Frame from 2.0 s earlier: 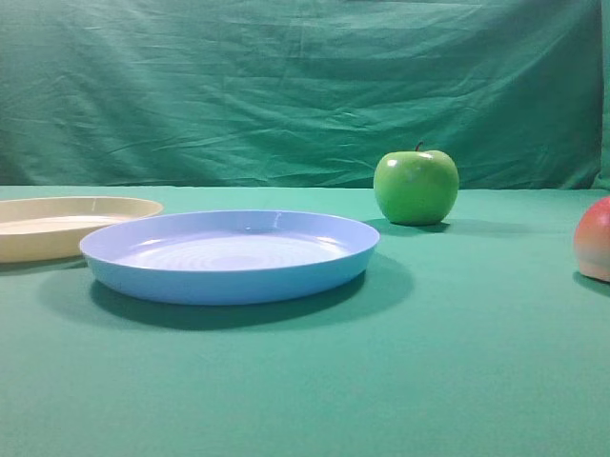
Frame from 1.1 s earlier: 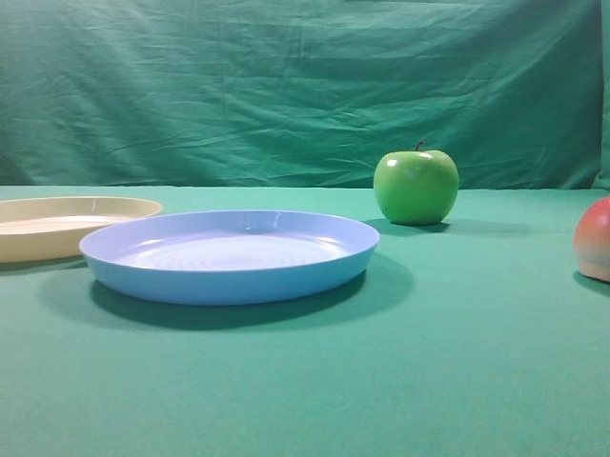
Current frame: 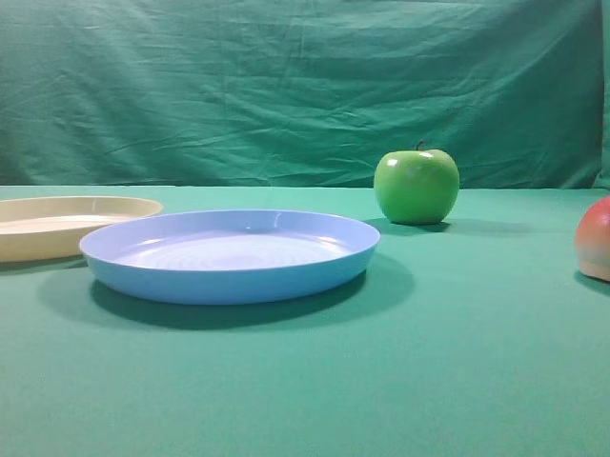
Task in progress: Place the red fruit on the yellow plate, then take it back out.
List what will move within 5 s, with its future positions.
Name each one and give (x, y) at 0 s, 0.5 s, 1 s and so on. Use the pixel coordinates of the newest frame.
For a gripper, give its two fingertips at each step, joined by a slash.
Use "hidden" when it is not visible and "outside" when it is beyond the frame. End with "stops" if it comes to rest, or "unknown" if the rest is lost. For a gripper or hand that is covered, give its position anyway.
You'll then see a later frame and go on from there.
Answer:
red fruit: (604, 238) (604, 238) (604, 238) (604, 238) (604, 238) (605, 237) (594, 193) (477, 39) (286, 18) (96, 76) (66, 159)
black robot gripper: outside outside outside outside outside (592, 263)/(608, 241) (585, 221)/(601, 194) (514, 79)/(570, 57) outside (68, 91)/(129, 75) (28, 179)/(104, 161)

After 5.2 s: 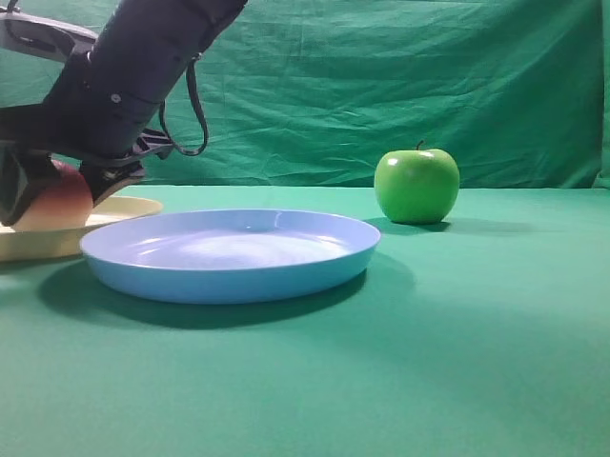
red fruit: (51, 198) (38, 204) stops
black robot gripper: (10, 221)/(91, 203) (0, 143)/(97, 151) (10, 0)/(112, 13) outside outside outside outside outside outside outside outside

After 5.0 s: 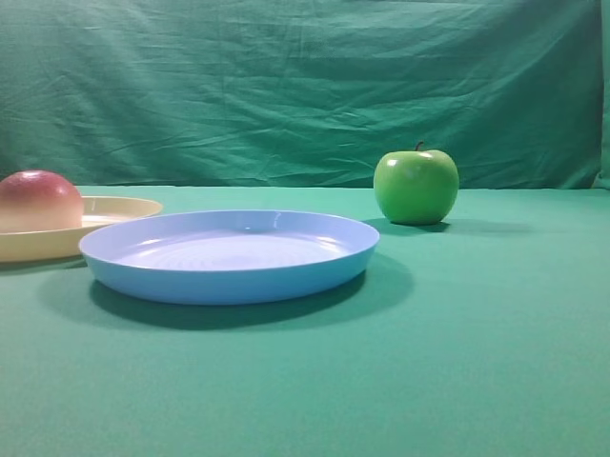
black robot gripper: outside outside outside outside outside (272, 55)/(283, 64) (184, 4)/(194, 8) (78, 36)/(94, 42) (13, 99)/(56, 113) (4, 152)/(74, 166) (12, 206)/(80, 195)

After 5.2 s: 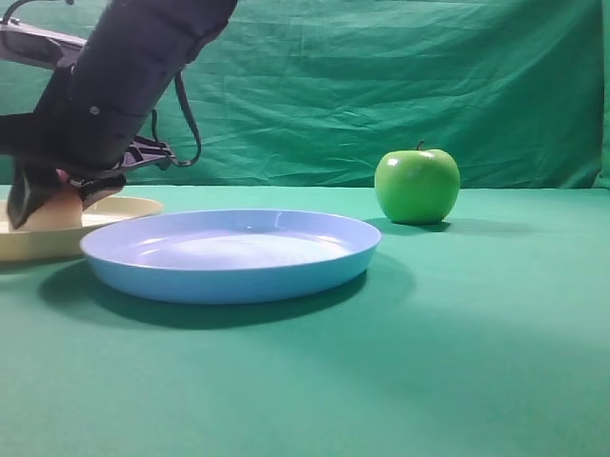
red fruit: (45, 201) (147, 93) (276, 3) (520, 20) (589, 130) (593, 216) (599, 240) stops
black robot gripper: (15, 224)/(82, 204) outside outside outside (571, 151)/(608, 134) (551, 226)/(608, 209) outside outside outside outside outside

